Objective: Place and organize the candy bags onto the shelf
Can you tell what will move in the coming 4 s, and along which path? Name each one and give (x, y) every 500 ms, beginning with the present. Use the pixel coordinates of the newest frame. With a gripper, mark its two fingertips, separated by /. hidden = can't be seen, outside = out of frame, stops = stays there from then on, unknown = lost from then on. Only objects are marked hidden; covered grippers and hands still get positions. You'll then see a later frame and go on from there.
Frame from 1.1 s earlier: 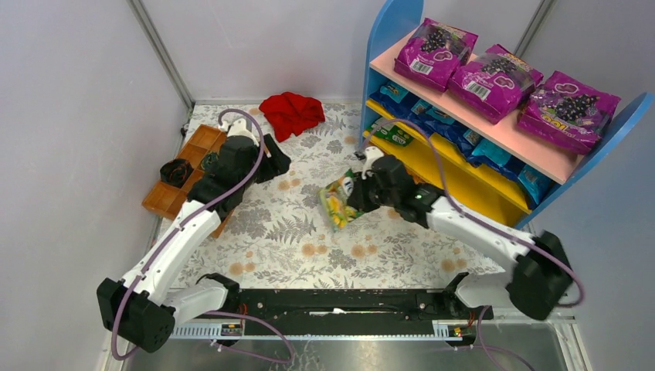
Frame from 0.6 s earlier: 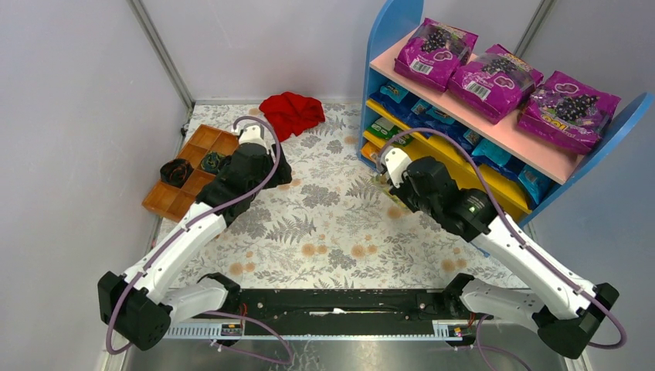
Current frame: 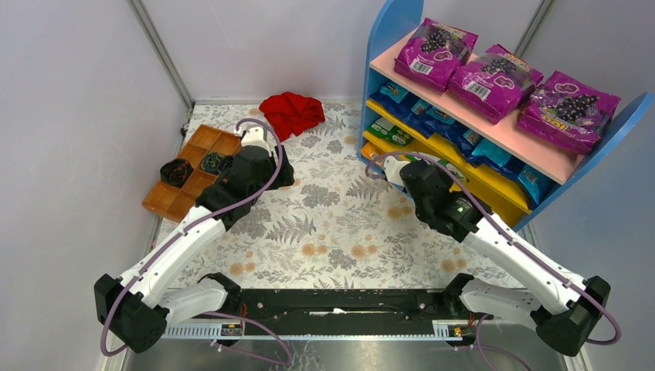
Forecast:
robot's left gripper: (268, 172)/(292, 168) (269, 172)/(292, 169) (270, 172)/(294, 170) (270, 172)/(294, 170) (270, 174)/(295, 171) (270, 174)/(295, 172) (269, 175)/(298, 172) (272, 148)/(301, 150) (228, 93)/(261, 103)
robot's right gripper: (441, 169)/(442, 167) (439, 165)/(440, 163) (423, 179)/(435, 161) (416, 178)/(427, 164) (425, 180)/(430, 172) (432, 170)/(432, 170) (403, 183)/(425, 159) (417, 173)/(449, 154) (485, 166)/(522, 159)

